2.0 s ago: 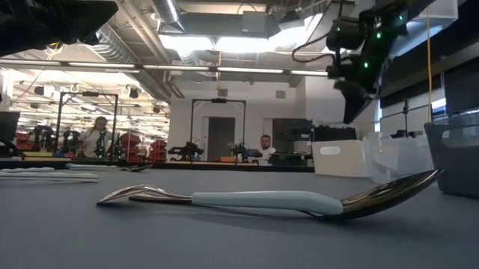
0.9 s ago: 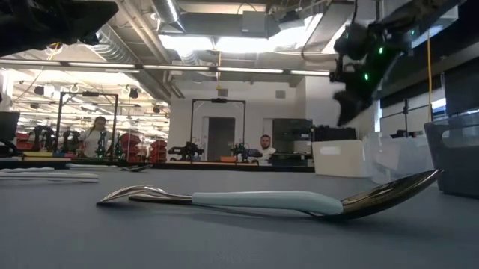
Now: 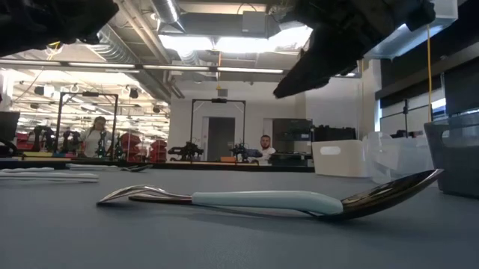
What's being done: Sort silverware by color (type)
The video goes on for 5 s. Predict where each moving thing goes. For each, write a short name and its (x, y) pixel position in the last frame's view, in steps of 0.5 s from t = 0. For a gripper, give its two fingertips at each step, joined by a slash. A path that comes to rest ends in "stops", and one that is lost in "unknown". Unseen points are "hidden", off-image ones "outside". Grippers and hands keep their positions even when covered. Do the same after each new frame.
fork with light blue handle: (221, 200) (221, 200) (221, 200) (221, 200) (190, 197) (178, 164) (246, 120) (314, 77) (346, 112) (359, 139) hidden
all-metal spoon: (288, 198) (288, 198) (288, 198) (288, 198) (282, 198) (263, 199) stops
robot's left gripper: (115, 5)/(111, 3) (115, 5)/(111, 3) (117, 14)/(112, 11) (118, 23)/(113, 20) (118, 23)/(113, 20) (118, 23)/(113, 20) (118, 24)/(113, 21) (119, 27)/(114, 24) stops
robot's right gripper: (280, 90)/(277, 96) (276, 112)/(264, 123) (272, 151)/(265, 158) (248, 178)/(242, 184) (248, 217)/(246, 215) (228, 178)/(227, 179) (272, 99)/(271, 100) (325, 82)/(324, 83) (359, 111)/(360, 110) (363, 135)/(364, 134) (352, 141)/(355, 138)

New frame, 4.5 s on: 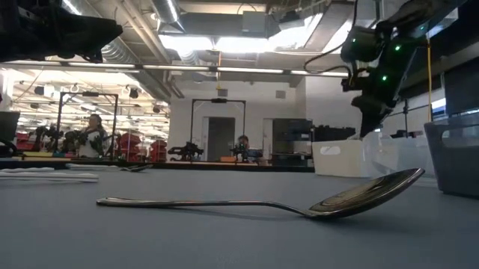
all-metal spoon: (263, 199) (263, 199) (263, 199) (263, 199) (263, 199) (263, 199) (263, 199) (263, 198) (257, 193) (286, 129) (325, 68)
robot's left gripper: (120, 28)/(115, 25) (120, 28)/(115, 25) (117, 34)/(110, 30) (114, 52)/(105, 46) (93, 26)/(80, 16) (51, 2)/outside (61, 13)/(38, 0) (61, 14)/(38, 2) (62, 15)/(40, 3) (64, 17)/(42, 5) (63, 22)/(41, 10)
robot's right gripper: (363, 135)/(364, 134) (352, 141)/(355, 138) (308, 95)/(310, 96) (266, 40)/(263, 50) outside/(233, 7) outside/(196, 12) (184, 138)/(193, 145) (235, 220)/(238, 211) (239, 217)/(239, 215) (259, 134)/(259, 134) (316, 60)/(316, 61)

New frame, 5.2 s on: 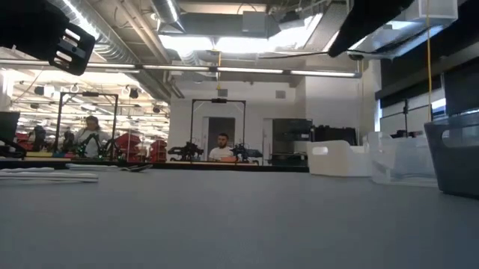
all-metal spoon: (335, 54) (371, 96) (402, 133) (410, 147) (409, 152) (409, 156) stops
spoon with white handle: (41, 177) (41, 177) (41, 177) (41, 177) (41, 177) (41, 177) (41, 177) (41, 177) (40, 178) (53, 133) (66, 89)
robot's left gripper: (62, 22)/(41, 10) (74, 27)/(56, 17) (80, 29)/(63, 19) (80, 29)/(63, 19) (89, 30)/(74, 20) (99, 97)/(76, 88) (52, 141)/(38, 137) (43, 180)/(27, 182) (36, 187)/(30, 188) (66, 145)/(63, 145) (130, 50)/(127, 49)
robot's right gripper: (330, 55)/(330, 55) (383, 90)/(383, 90) (406, 135)/(406, 135) (413, 145)/(414, 144) (353, 51)/(355, 62) outside/(288, 6) outside outside stops

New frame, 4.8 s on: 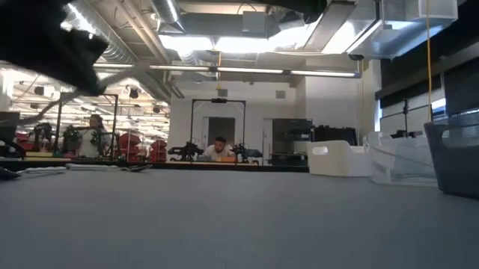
spoon with white handle: (64, 99) (71, 74) (78, 49) (81, 41) (82, 43) (124, 47) (226, 37) (343, 19) (467, 39) hidden (473, 49)
robot's left gripper: (105, 88)/(101, 88) (133, 29)/(131, 28) outside outside outside outside (78, 15)/(52, 5) (85, 20)/(62, 11) (86, 20)/(63, 11) (92, 28)/(71, 20) (91, 30)/(70, 22)
robot's right gripper: outside outside outside outside outside outside outside outside outside (442, 7)/(442, 8) (463, 51)/(462, 52)

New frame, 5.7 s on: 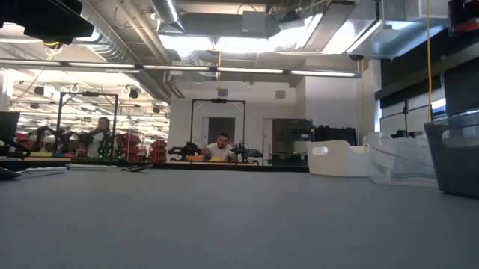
robot's left gripper: (91, 29)/(69, 22) (94, 31)/(74, 23) (105, 84)/(93, 79) (56, 133)/(56, 135) (58, 148)/(62, 152) (45, 162)/(48, 169) (42, 172)/(43, 179) (50, 156)/(50, 161) (35, 171)/(37, 175) (40, 176)/(41, 180) (45, 176)/(45, 176)
robot's right gripper: outside outside (321, 4)/(327, 17) (265, 49)/(275, 55) (263, 49)/(272, 57) (262, 49)/(272, 57) (262, 48)/(271, 56) (260, 46)/(270, 54) (260, 45)/(270, 54) (260, 45)/(270, 54) (255, 37)/(265, 49)

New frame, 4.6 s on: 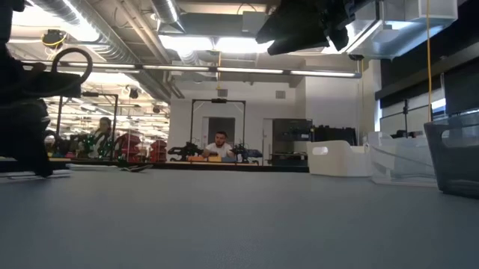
spoon with white handle: (24, 174) (19, 174) (15, 174) (14, 174) (19, 175) (31, 176) (35, 177) (41, 136) (49, 68) (42, 34) (33, 31)
robot's left gripper: (43, 176)/(44, 180) (47, 175)/(47, 175) (46, 167)/(44, 171) (9, 164)/(10, 166) (13, 181)/(11, 184) (17, 180)/(13, 181) (25, 186)/(17, 189) (39, 162)/(35, 163) (78, 44)/(76, 44) (65, 13)/(61, 11) (62, 12)/(58, 10)
robot's right gripper: (259, 43)/(269, 53) (255, 37)/(265, 49) (253, 45)/(263, 56) (252, 45)/(262, 56) (251, 42)/(261, 53) (250, 41)/(260, 53) (248, 38)/(258, 52) (220, 18)/(230, 34) outside outside/(116, 1) outside

